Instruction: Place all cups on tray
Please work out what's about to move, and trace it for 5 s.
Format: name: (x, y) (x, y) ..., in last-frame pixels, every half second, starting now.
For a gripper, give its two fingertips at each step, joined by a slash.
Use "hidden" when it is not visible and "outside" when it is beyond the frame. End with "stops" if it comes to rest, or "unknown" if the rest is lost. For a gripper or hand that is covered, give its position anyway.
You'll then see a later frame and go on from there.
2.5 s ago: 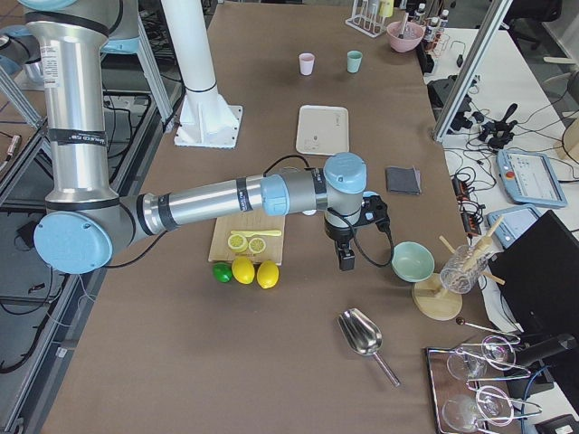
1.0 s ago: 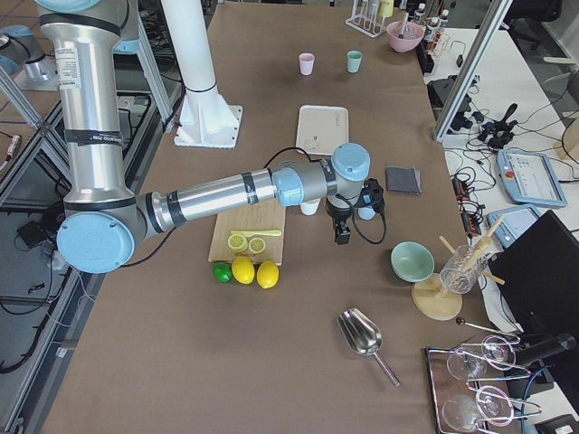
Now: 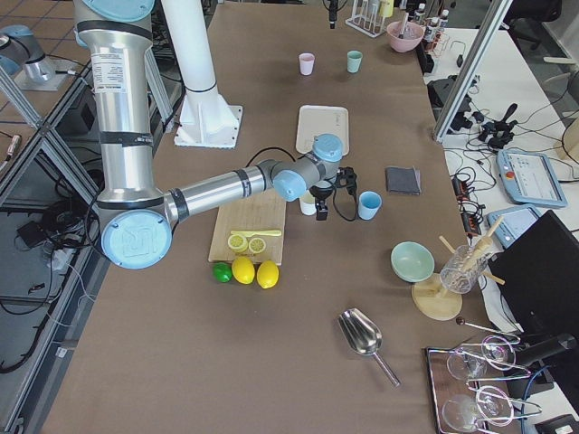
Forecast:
white cup: (308, 203) (311, 197) (314, 190) (321, 171) (324, 152) (319, 147) (314, 141) stops
pink cup: (307, 63) (307, 63) (307, 63) (307, 63) (309, 65) (313, 68) (317, 71) (319, 80) (318, 97) (317, 103) (316, 106)
robot's left gripper: (335, 16)/(332, 24) (335, 17)/(333, 24) (329, 25)/(327, 32) (319, 36)/(316, 44) (311, 45)/(307, 52) (307, 51)/(306, 53) (311, 54)/(311, 54) (321, 68)/(321, 68) (318, 87)/(318, 88) (315, 96)/(315, 97) (316, 94)/(316, 100)
robot's right gripper: (316, 197)/(319, 218) (310, 201)/(313, 217) (313, 200)/(313, 201) (324, 172)/(324, 172) (329, 149)/(329, 150) (320, 143)/(320, 143) (313, 141)/(313, 142) (314, 135)/(314, 143) (335, 135)/(335, 155) (363, 174)/(367, 195) (373, 201)/(376, 222)

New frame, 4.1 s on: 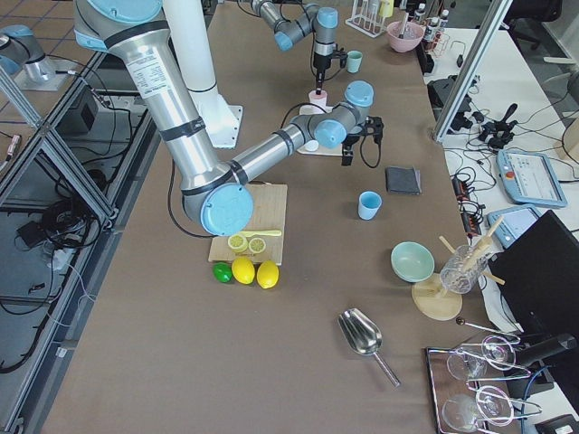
blue cup: (369, 205) (369, 205) (369, 205) (369, 205) (365, 190) (354, 158) (343, 131) (333, 130) stops
green cup: (354, 61) (354, 61) (354, 61) (354, 61) (354, 61) (354, 61) (354, 61) (354, 61) (354, 61) (347, 73) (338, 89)
robot's left gripper: (318, 90)/(318, 90) (315, 97)/(315, 98) (316, 92)/(316, 100) (320, 84)/(319, 95) (341, 58)/(339, 69) (353, 33)/(348, 44) (360, 25)/(355, 36) (359, 36)/(355, 46) (352, 50)/(349, 57) (354, 54)/(354, 54) (340, 73)/(340, 74)
robot's right gripper: (342, 142)/(343, 163) (368, 184)/(371, 205) (372, 203)/(375, 223) (365, 205)/(367, 221) (365, 195)/(365, 198) (363, 158)/(363, 159) (337, 132)/(337, 133) (329, 132)/(329, 133) (333, 123)/(332, 130) (340, 110)/(337, 128) (345, 128)/(343, 148)

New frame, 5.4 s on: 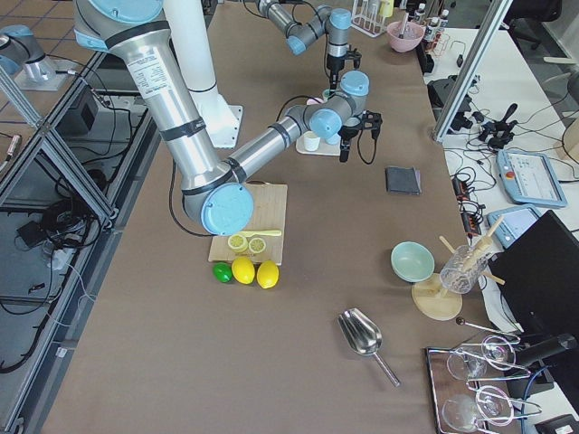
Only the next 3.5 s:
robot's left gripper: (331, 92)/(331, 92) (333, 98)/(333, 99) (343, 75)/(342, 82) (352, 17)/(348, 27) outside outside stops
robot's right gripper: (345, 141)/(343, 160) (343, 141)/(341, 161) (348, 156)/(347, 176) (350, 200)/(353, 224) (340, 235)/(345, 263) (337, 244)/(342, 272) stops

